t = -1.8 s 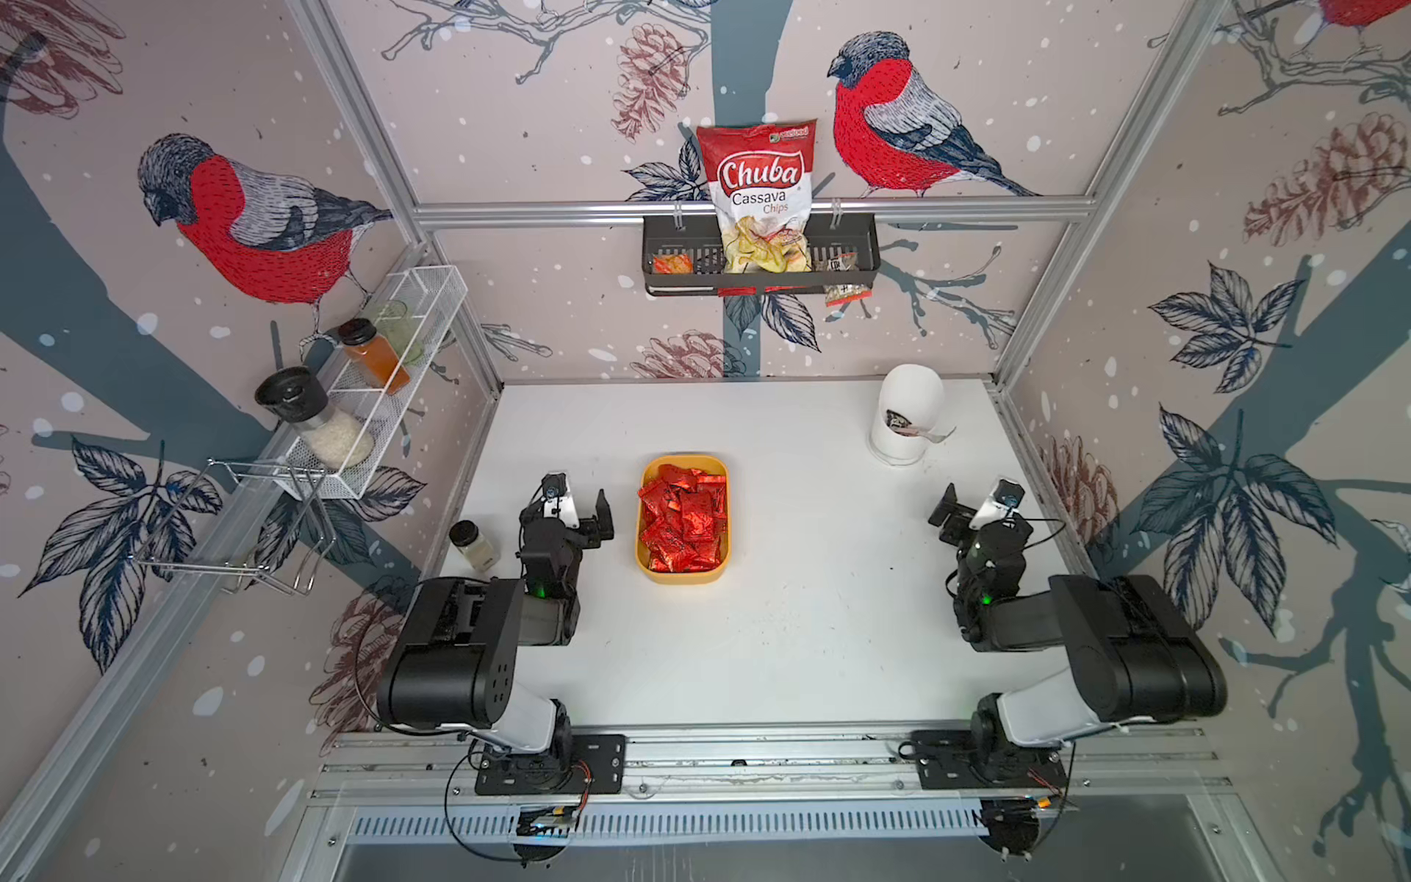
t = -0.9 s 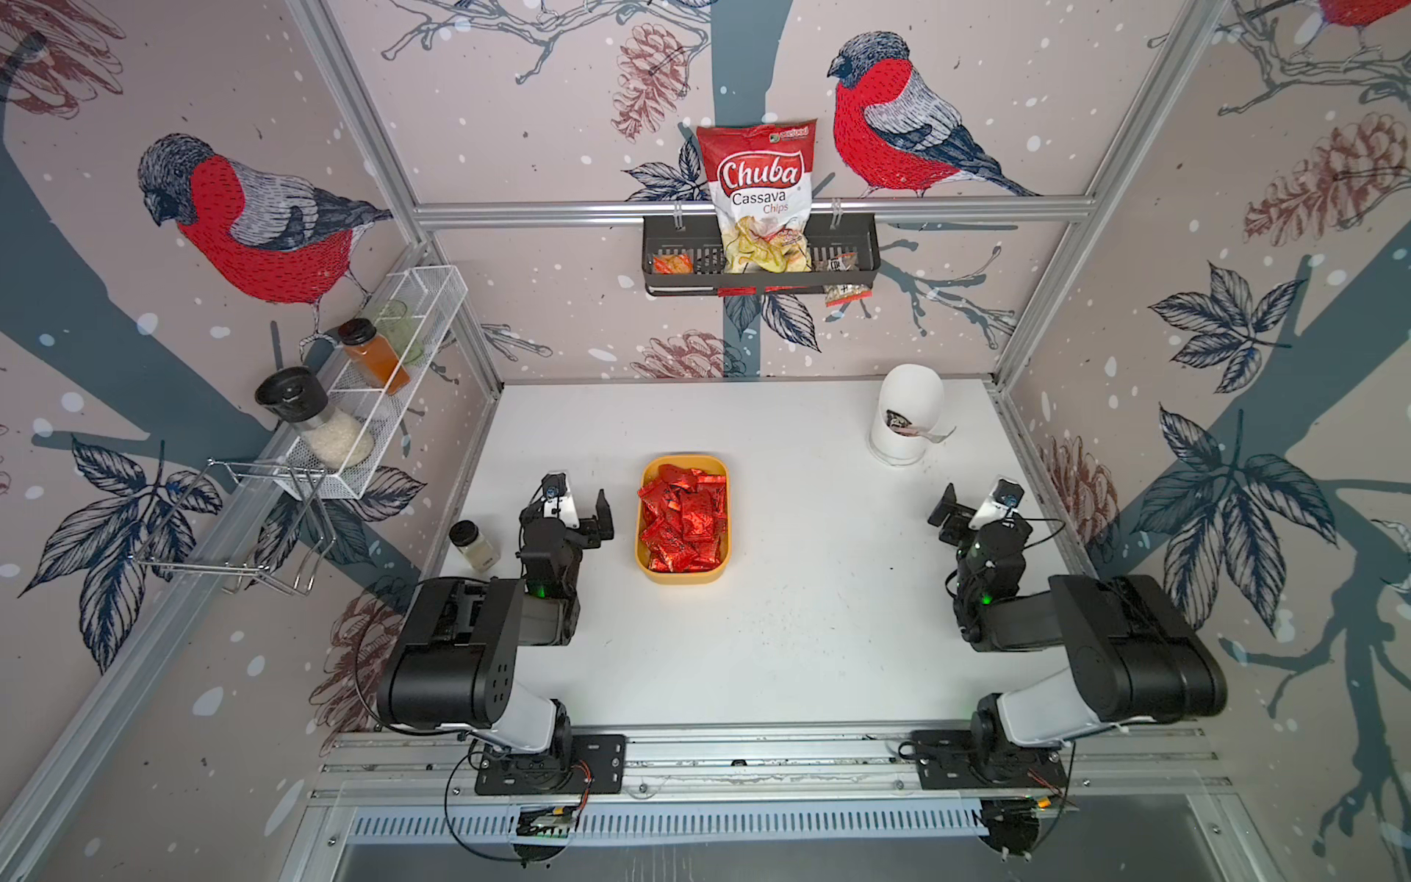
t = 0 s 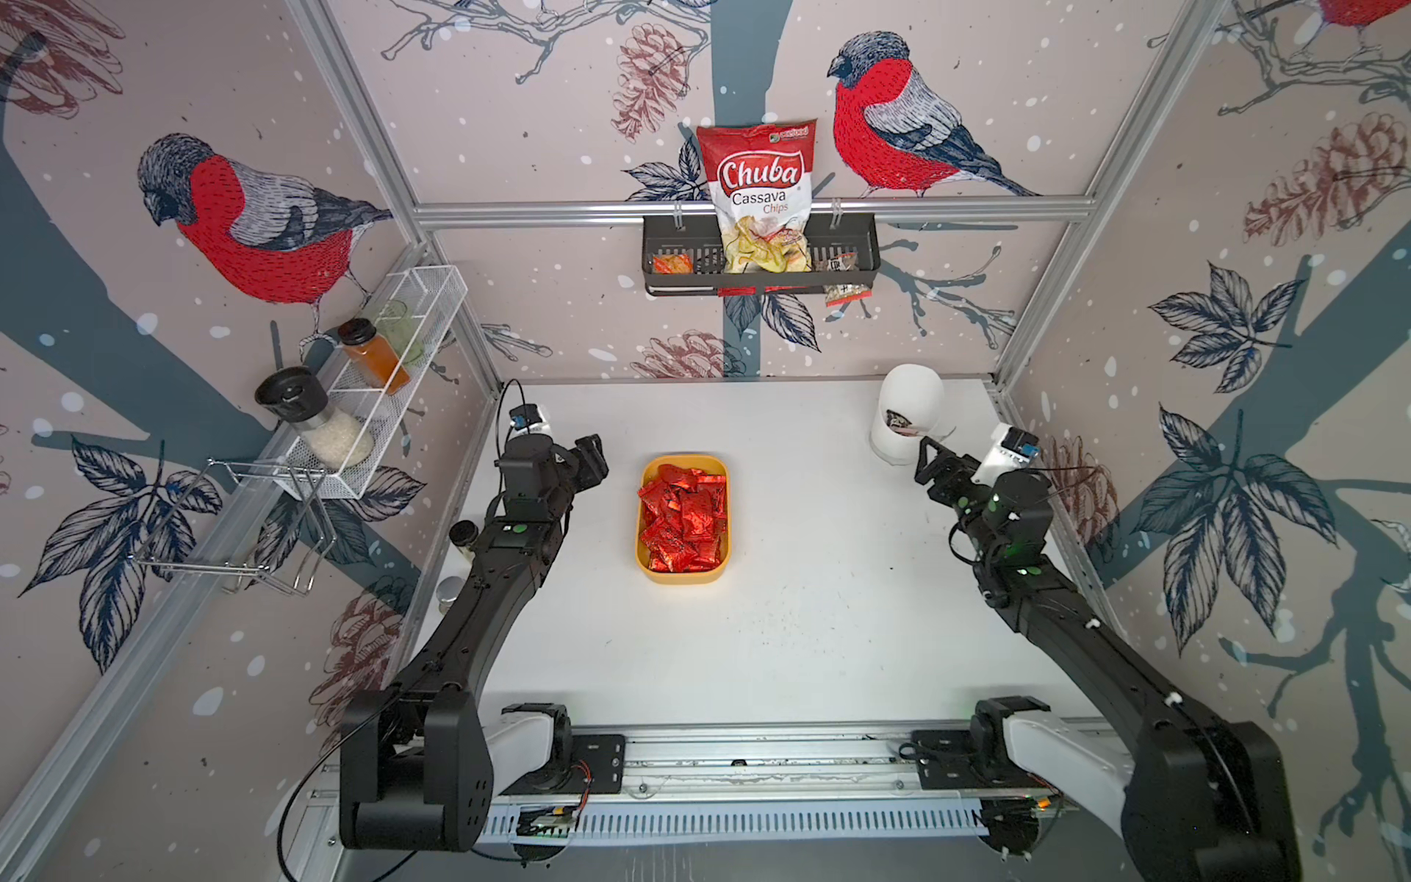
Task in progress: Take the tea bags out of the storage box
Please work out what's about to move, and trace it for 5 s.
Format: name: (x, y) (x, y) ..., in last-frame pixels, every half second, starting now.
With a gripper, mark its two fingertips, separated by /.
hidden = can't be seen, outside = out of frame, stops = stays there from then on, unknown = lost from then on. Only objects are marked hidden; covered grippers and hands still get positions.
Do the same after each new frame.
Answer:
red tea bag: (690, 487) (690, 487) (690, 487) (693, 488) (696, 489) (698, 490) (699, 491) (701, 492) (765, 465) (844, 465) (849, 472)
robot's left gripper: (567, 452)/(598, 439) (670, 508)/(686, 502) (676, 509)/(691, 504) (688, 512)/(688, 512) (693, 486)/(694, 486) (686, 507)/(705, 502) (693, 513)/(703, 511) (697, 498)/(698, 498) (760, 458)/(761, 457) (839, 457)/(840, 456) (832, 466)/(847, 460)
robot's right gripper: (923, 441)/(962, 458) (812, 500)/(840, 505) (802, 504)/(832, 509) (804, 502)/(833, 508) (829, 484)/(856, 492) (833, 494)/(861, 504) (831, 497)/(860, 509) (833, 495)/(861, 506) (914, 454)/(940, 473) (922, 474)/(947, 493) (920, 478)/(945, 498)

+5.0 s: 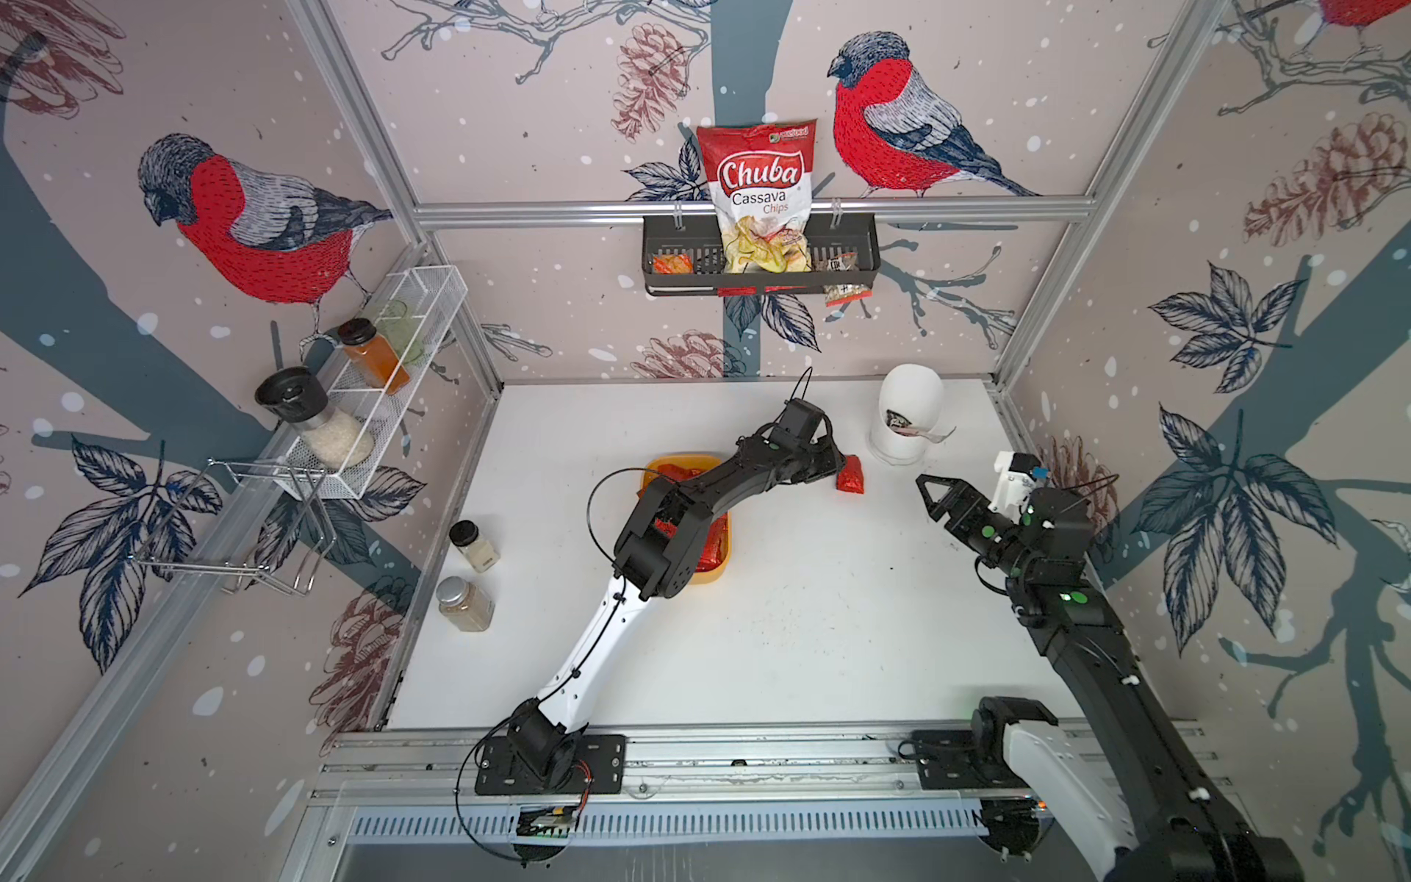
red tea bag: hidden hidden (664, 503) (663, 502) (676, 494) (711, 479) (771, 464) (811, 462) (814, 465) (814, 465) hidden
robot's left gripper: (832, 466)/(847, 460) (784, 452)/(801, 449) (638, 496)/(658, 487) (611, 528)/(634, 516) (611, 539)/(634, 526) (615, 534)/(636, 522) (659, 520)/(679, 512) (660, 528)/(680, 521) (657, 529)/(679, 520) (651, 512)/(671, 508) (659, 524)/(677, 522)
robot's right gripper: (920, 478)/(945, 498) (848, 489)/(876, 500) (719, 488)/(749, 485) (667, 523)/(691, 512) (667, 543)/(677, 537) (683, 510)/(684, 510) (785, 457)/(787, 458) (814, 456)/(816, 457) (806, 449)/(825, 460) (772, 436)/(801, 442) (761, 478)/(790, 479)

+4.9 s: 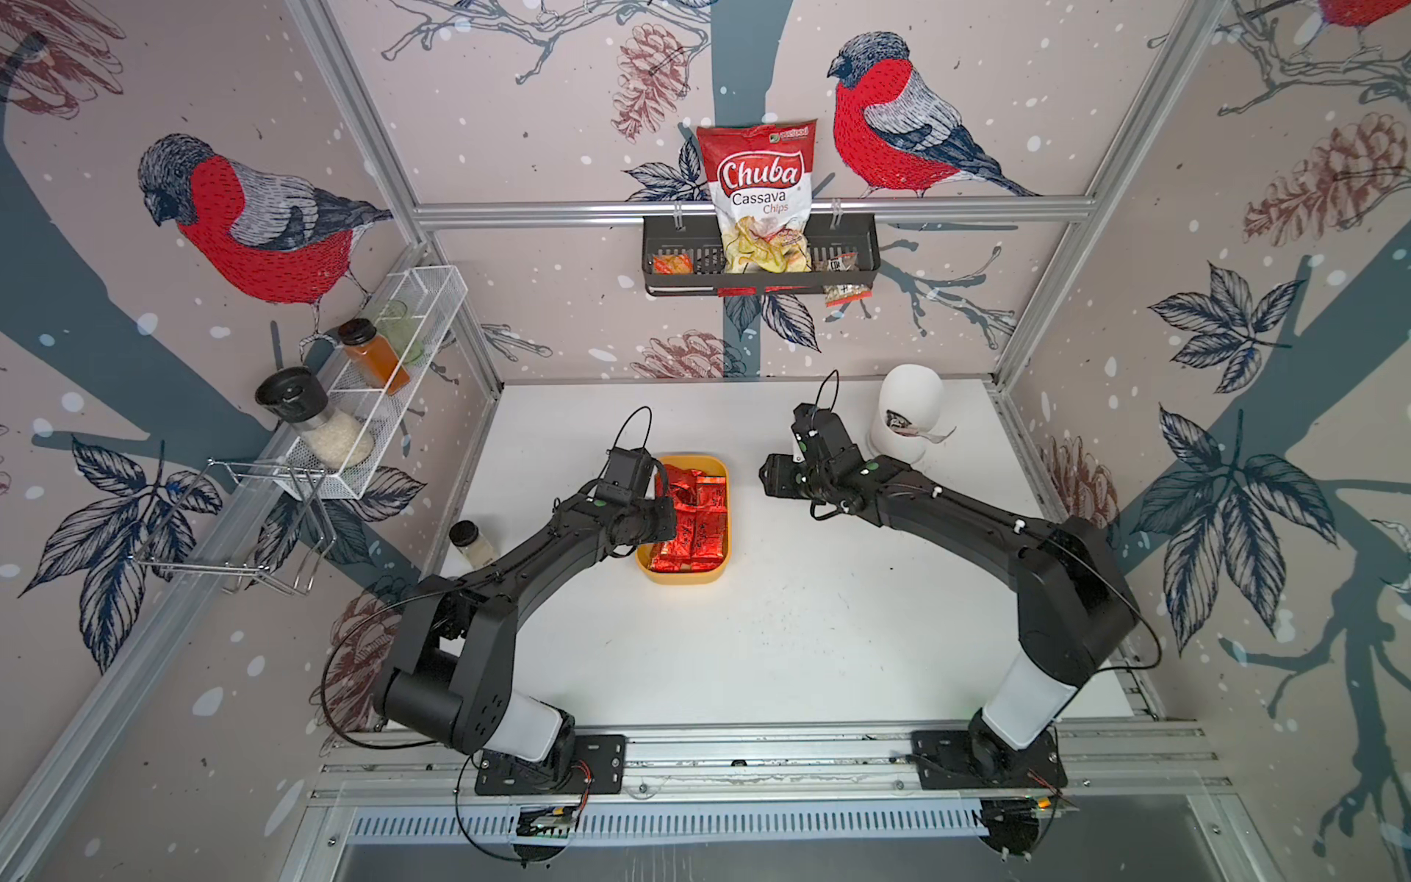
red tea bag: (679, 529) (679, 528) (679, 518) (715, 498) (761, 476) (787, 461) (780, 472) stops
robot's left gripper: (658, 523)/(676, 520) (658, 532)/(676, 530) (672, 527)/(673, 526) (685, 481)/(686, 481) (768, 461)/(769, 460) (777, 459)/(778, 459) (762, 462)/(777, 460) (711, 465)/(728, 462) (689, 528)/(707, 524) (692, 536)/(710, 533) (697, 519)/(698, 519)
robot's right gripper: (760, 473)/(788, 475) (763, 477)/(792, 479) (770, 477)/(798, 479) (799, 454)/(827, 458) (858, 460)/(886, 467) (856, 466)/(885, 473) (849, 471)/(878, 478) (785, 485)/(815, 485) (761, 491)/(789, 491) stops

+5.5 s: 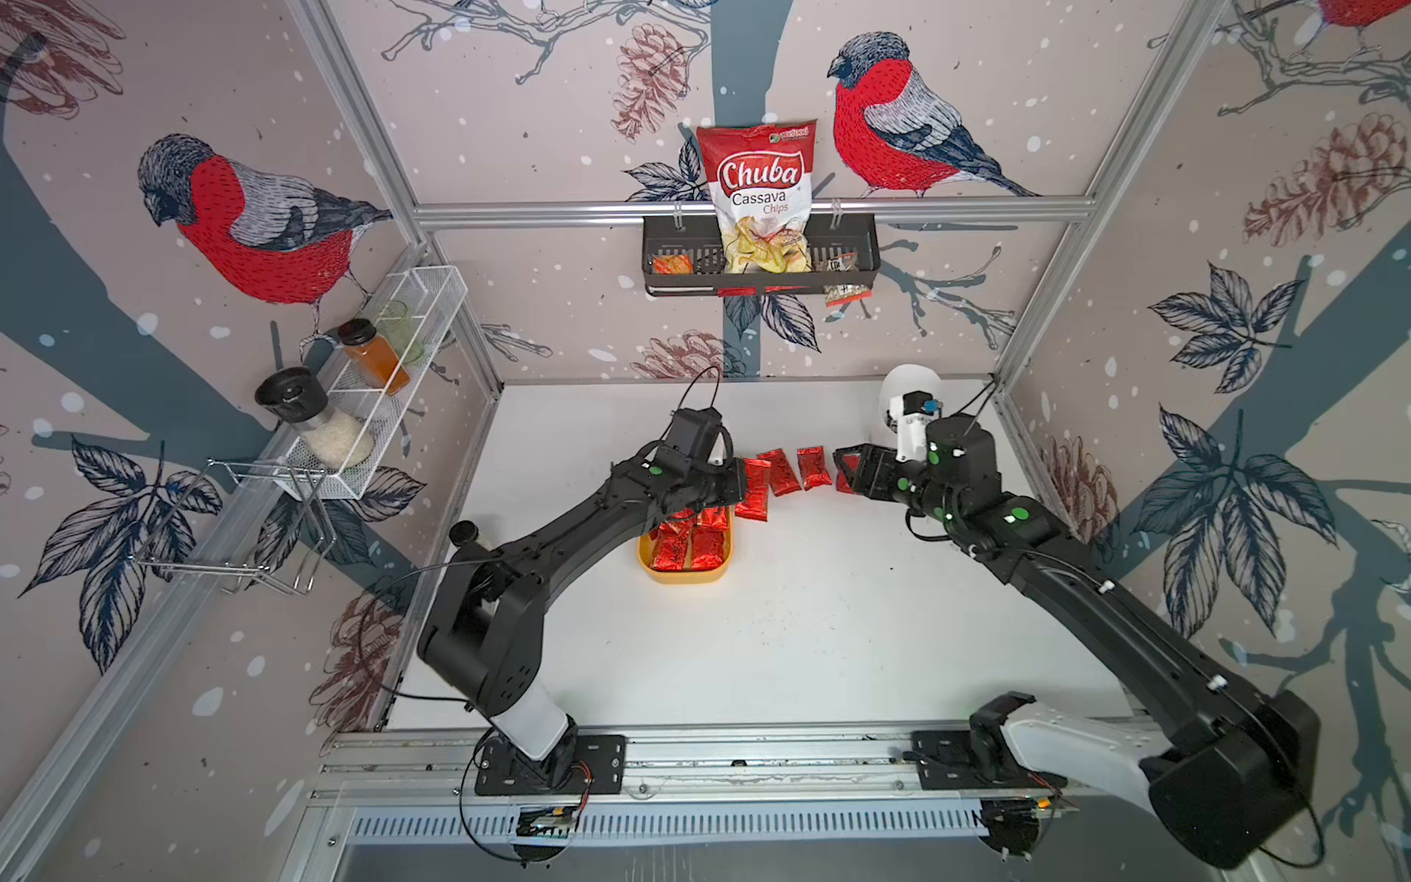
red tea bag: (754, 490) (805, 505) (848, 526) stops
red tea bag: (712, 498) (712, 498) (712, 498) (712, 498) (712, 498) (712, 498) (713, 499) (713, 486) (766, 499) (810, 519) (820, 527)
robot's left gripper: (743, 484)/(745, 484) (827, 502)/(828, 502) (843, 522)/(845, 522) (839, 509)/(855, 506) (733, 489)/(751, 485) (697, 506)/(713, 503) (695, 512)/(710, 509) (702, 493)/(703, 493) (760, 503)/(761, 503) (804, 528)/(805, 528) (800, 520)/(815, 518)
robot's right gripper: (836, 454)/(864, 459) (878, 469)/(908, 476) (882, 477)/(912, 484) (878, 478)/(909, 486) (803, 487)/(833, 489) (762, 490)/(791, 490) (762, 490)/(791, 490) (766, 486)/(794, 486) (835, 466)/(864, 471) (869, 483)/(898, 490) (865, 489)/(895, 495)

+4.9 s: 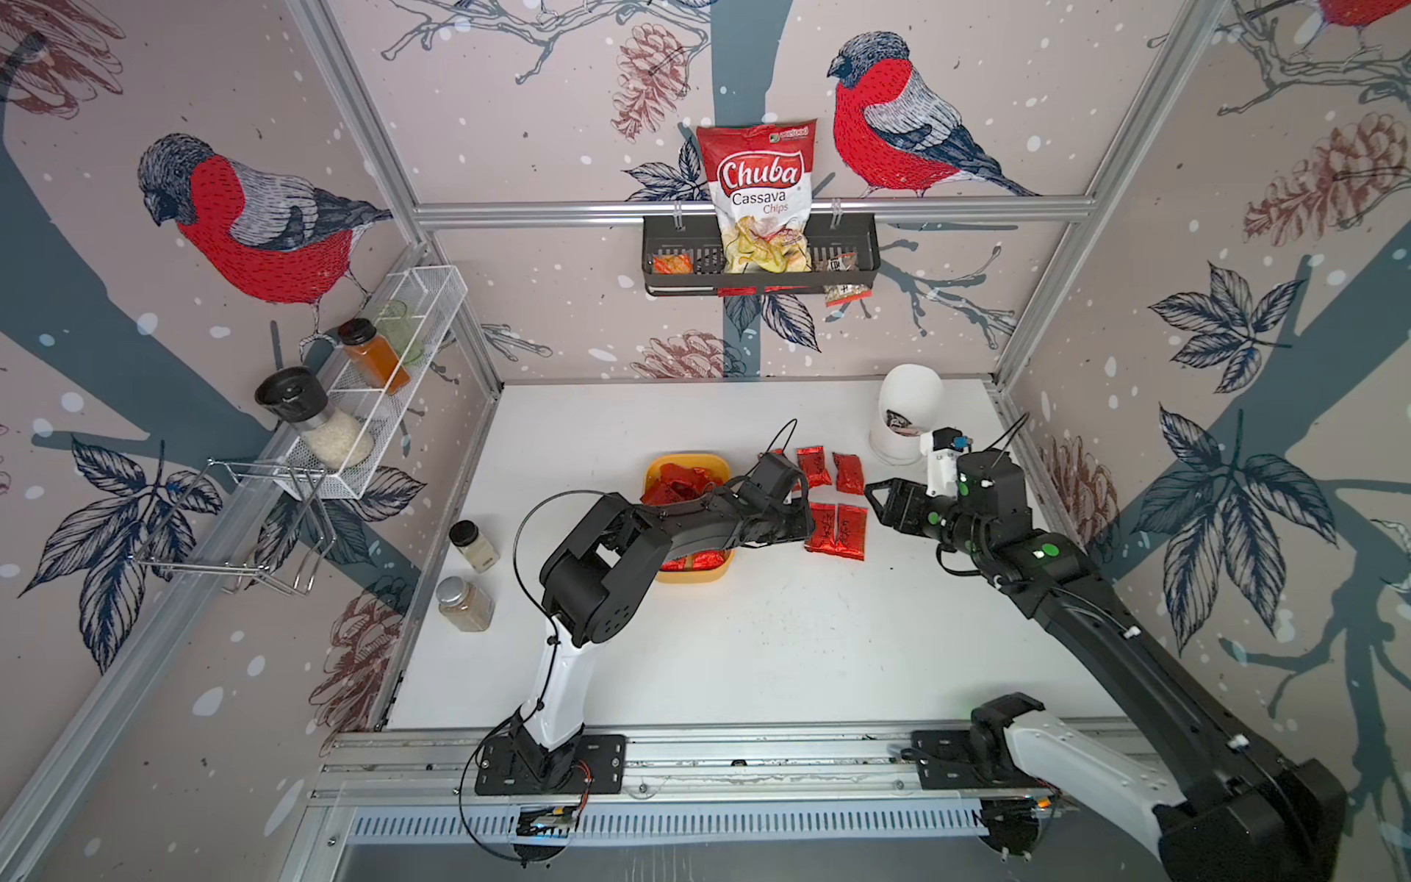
red tea bag: hidden hidden (686, 505) (688, 505) (690, 501) (699, 494) (731, 498) (778, 526) stops
robot's left gripper: (803, 528)/(816, 526) (752, 488)/(768, 486) (661, 524)/(677, 516) (657, 525)/(673, 517) (665, 513)/(669, 511) (664, 502)/(665, 501) (729, 497)/(730, 497) (771, 536)/(771, 536) (766, 516)/(780, 518) (680, 488)/(699, 485) (659, 498)/(676, 489)
robot's right gripper: (867, 489)/(896, 495) (815, 490)/(844, 493) (731, 500)/(759, 498) (732, 508)/(759, 505) (737, 504)/(764, 502) (751, 495)/(778, 494) (810, 471)/(837, 475) (841, 479)/(869, 484) (834, 481)/(863, 486) (761, 467)/(791, 467) (719, 469)/(748, 465)

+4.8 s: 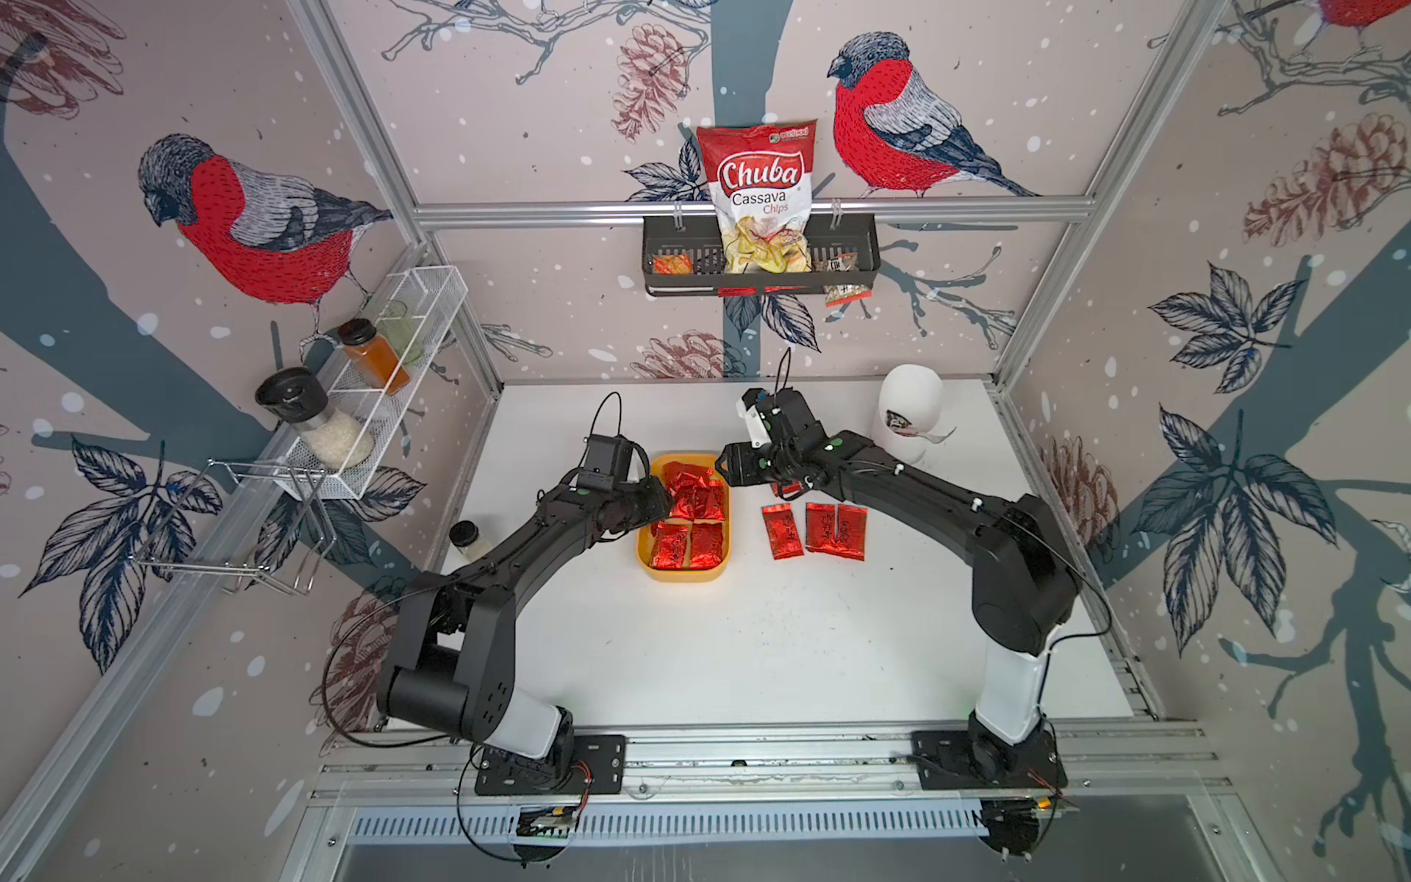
red tea bag: (686, 478) (686, 478) (684, 473) (683, 470) (683, 470) hidden hidden hidden hidden hidden (873, 598)
robot's left gripper: (653, 507)/(671, 500) (664, 492)/(680, 480) (664, 487)/(678, 474) (668, 476)/(669, 475) (666, 474)/(677, 466) (671, 451)/(696, 445) (658, 462)/(680, 464) (666, 464)/(678, 466) (670, 465)/(671, 465) (746, 493)/(747, 493) (853, 585)/(854, 586)
robot's right gripper: (717, 464)/(745, 461) (744, 475)/(773, 472) (764, 469)/(793, 469) (770, 478)/(798, 477) (747, 482)/(775, 479) (757, 479)/(786, 477) (771, 476)/(800, 476) (770, 473)/(799, 473) (771, 468)/(800, 468) (873, 462)/(903, 469) (931, 491)/(963, 504)

